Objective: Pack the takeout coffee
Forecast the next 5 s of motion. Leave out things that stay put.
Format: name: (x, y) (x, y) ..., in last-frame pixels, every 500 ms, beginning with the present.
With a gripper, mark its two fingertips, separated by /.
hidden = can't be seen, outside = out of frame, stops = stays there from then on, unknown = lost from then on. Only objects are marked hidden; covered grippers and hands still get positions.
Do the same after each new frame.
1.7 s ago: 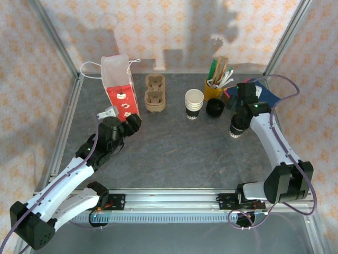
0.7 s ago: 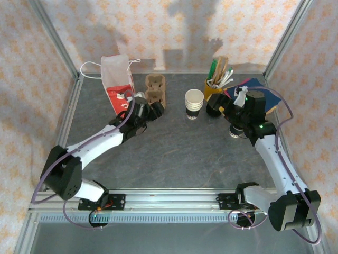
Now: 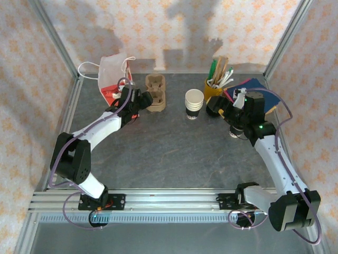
brown pulp cup carrier: (155, 92) (155, 92) (155, 92) (155, 92) (155, 92) (155, 92) (155, 92) (156, 90) (157, 85) (159, 80) (164, 89)
robot's left gripper: (136, 102)/(148, 97) (137, 102)/(148, 97) (148, 105)/(155, 102) (147, 103)/(154, 99) (145, 103)/(152, 98) (147, 104)/(153, 99) (147, 102)/(152, 98) (148, 99)/(151, 97) (148, 88)/(148, 88) (147, 84)/(147, 84) (143, 87)/(144, 87)
robot's right gripper: (208, 102)/(219, 111) (208, 103)/(219, 112) (208, 104)/(220, 113) (208, 105)/(220, 114) (208, 107)/(220, 116) (208, 107)/(220, 116) (208, 108)/(220, 117) (208, 109)/(220, 118) (208, 110)/(220, 119) (209, 108)/(221, 116) (195, 87)/(208, 87)

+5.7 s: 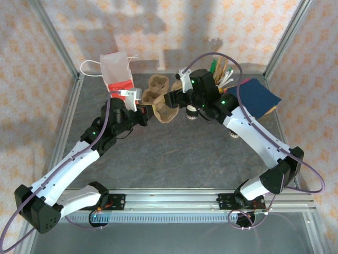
red paper bag: (119, 85) (119, 85) (119, 85) (119, 85) (119, 85) (119, 85) (119, 85) (119, 85) (119, 85) (119, 85) (118, 92)
brown pulp cup carrier: (170, 103) (171, 104) (172, 105) (173, 106) (173, 107) (173, 107) (173, 109) (173, 117) (174, 120) (172, 123) (172, 123)
robot's left gripper: (154, 106)/(154, 106) (156, 107)/(156, 107) (157, 106)/(157, 106) (157, 108)/(157, 108) (157, 108)/(158, 108) (157, 108)/(157, 108) (145, 103)/(156, 104) (84, 74)/(97, 66) (91, 82)/(104, 75) (100, 79)/(106, 76) (104, 80)/(104, 80)
robot's right gripper: (166, 96)/(180, 90) (169, 104)/(182, 96) (170, 108)/(183, 100) (171, 106)/(181, 100) (171, 107)/(182, 101) (172, 106)/(179, 102) (173, 107)/(180, 104) (173, 117)/(178, 113) (174, 118)/(179, 115) (172, 122)/(177, 118) (173, 123)/(178, 119)

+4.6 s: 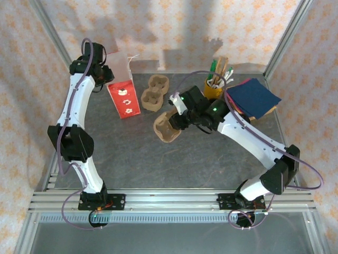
red paper bag: (119, 85) (117, 94) (115, 103) (128, 116) (137, 121) (147, 125) (155, 126) (158, 127) stops
brown pulp cup carrier: (172, 123) (172, 123) (172, 123) (175, 115) (184, 107) (181, 96) (161, 102) (157, 116) (159, 122) (161, 124) (161, 127)
robot's left gripper: (101, 80)/(107, 77) (103, 80)/(104, 80) (100, 99)/(100, 99) (115, 115)/(115, 115) (121, 117)/(121, 117) (133, 121)/(133, 121) (140, 121)/(140, 121) (142, 121)/(142, 121) (144, 122)/(144, 122) (145, 122)/(146, 123) (147, 122)/(147, 122)
robot's right gripper: (172, 122)/(177, 118) (173, 122)/(178, 118) (172, 122)/(177, 118) (177, 113)/(183, 110) (189, 104)/(195, 102) (185, 91)/(192, 88) (164, 103)/(169, 100) (159, 116)/(163, 114) (164, 120)/(168, 117) (166, 122)/(171, 119) (165, 127)/(170, 124)

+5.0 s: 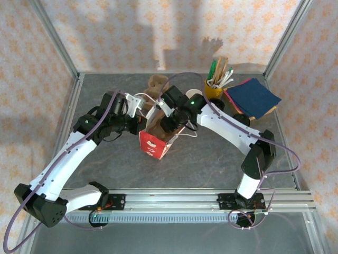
red paper bag: (160, 128) (160, 128) (160, 127) (160, 127) (159, 125) (158, 124) (157, 125) (157, 129) (157, 134) (154, 139) (150, 139)
brown pulp cup carrier: (161, 127) (161, 128) (161, 129) (161, 130) (161, 129) (160, 128) (160, 128) (160, 131) (160, 133) (157, 138) (152, 140)
robot's left gripper: (147, 122)/(147, 122) (146, 121)/(146, 121) (146, 121)/(146, 121) (146, 121)/(146, 121) (144, 119)/(144, 119) (136, 116)/(145, 117) (118, 104)/(132, 105) (114, 97)/(129, 98) (120, 94)/(134, 96) (120, 95)/(134, 96) (124, 95)/(137, 97)
robot's right gripper: (165, 127)/(170, 124) (165, 129)/(170, 126) (164, 132)/(171, 126) (160, 130)/(170, 122) (155, 115)/(168, 107) (166, 91)/(184, 93) (172, 102)/(186, 106) (170, 109)/(174, 110) (170, 110)/(171, 110) (164, 119)/(165, 119) (161, 122)/(162, 122)

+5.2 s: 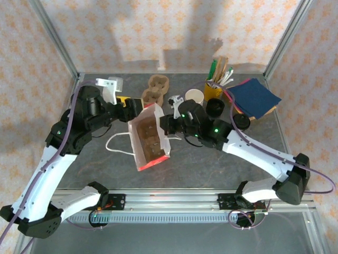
red paper bag: (149, 137) (153, 131) (156, 133) (157, 133) stops
brown pulp cup carrier: (151, 139) (155, 135) (158, 136) (158, 137) (159, 137) (161, 138) (161, 139) (161, 139) (162, 140) stops
robot's left gripper: (130, 99)/(142, 100) (148, 120)/(158, 120) (155, 127)/(159, 127) (160, 129)/(163, 129) (156, 129)/(158, 129) (162, 137)/(163, 137) (164, 144)/(166, 144) (165, 146)/(166, 146) (164, 149)/(164, 149) (166, 155)/(166, 155) (166, 156)/(167, 156)
robot's right gripper: (160, 120)/(160, 120) (163, 115)/(163, 115) (166, 116)/(166, 116) (169, 117)/(170, 117) (171, 117)/(171, 117) (172, 117)/(172, 117) (174, 118)/(174, 118) stops

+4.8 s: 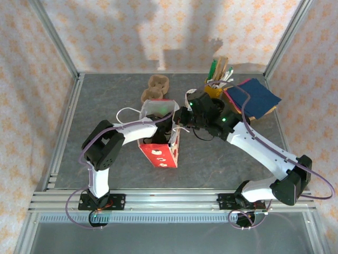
red paper bag: (160, 133) (159, 133) (159, 133) (160, 133) (160, 133) (162, 133) (165, 135) (166, 144) (166, 143) (167, 138) (167, 133)
robot's left gripper: (166, 156)/(167, 156) (166, 155)/(166, 155) (163, 153)/(164, 153) (162, 152)/(162, 152) (166, 137)/(166, 137) (166, 114)/(166, 114) (110, 93)/(111, 92) (113, 103)/(113, 103) (115, 105)/(115, 105) stops
robot's right gripper: (175, 117)/(175, 117) (175, 116)/(175, 116) (175, 114)/(175, 115) (178, 117)/(178, 117) (179, 118)/(180, 118) (179, 119)/(179, 119) (178, 119)/(178, 119) (180, 128)/(180, 128) (173, 126)/(173, 125) (171, 119)/(175, 119) (173, 108)/(185, 109)

